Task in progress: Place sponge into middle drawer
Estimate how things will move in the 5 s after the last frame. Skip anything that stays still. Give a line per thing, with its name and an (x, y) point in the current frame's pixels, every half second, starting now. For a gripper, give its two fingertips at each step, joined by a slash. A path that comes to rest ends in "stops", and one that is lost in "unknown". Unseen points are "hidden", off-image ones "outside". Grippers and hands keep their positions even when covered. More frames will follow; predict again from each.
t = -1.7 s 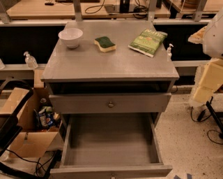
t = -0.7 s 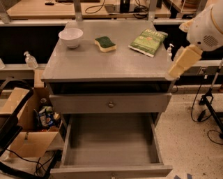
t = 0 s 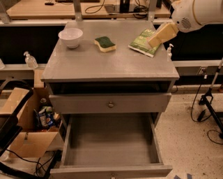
green and yellow sponge: (105, 44) (105, 44) (105, 44) (105, 44) (105, 44) (105, 44) (105, 44) (105, 44) (106, 43) (109, 40) (110, 39)
robot gripper: (148, 47)/(148, 41) (141, 43)/(141, 39) (128, 35)/(130, 32) (119, 35)/(121, 32) (110, 36)/(112, 33) (101, 39)/(102, 36) (98, 42)/(100, 38) (100, 47)/(102, 41) (102, 49)/(109, 40) (106, 46)/(114, 39) (107, 45)/(116, 39)

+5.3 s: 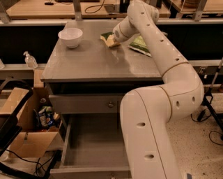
green and yellow sponge: (110, 39) (113, 32) (121, 25) (135, 15) (143, 31) (145, 60) (144, 86) (139, 93) (130, 115) (123, 130) (120, 133)
robot gripper: (107, 45)/(115, 39) (111, 38)/(118, 32) (120, 31)/(126, 24) (135, 24)/(142, 17) (145, 42)/(152, 33) (148, 71)/(155, 60) (147, 96)/(154, 84) (143, 104)/(149, 91) (133, 127)/(139, 112) (126, 142)/(131, 126) (123, 144)/(128, 129)

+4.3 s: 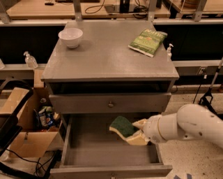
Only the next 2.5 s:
green and yellow sponge: (124, 129) (121, 132) (118, 135) (115, 138) (113, 140) (111, 141)
robot gripper: (127, 141)/(132, 125) (124, 143)/(129, 128) (120, 145)/(125, 131) (117, 147)/(122, 134) (115, 148)/(120, 136) (114, 149)/(118, 138)

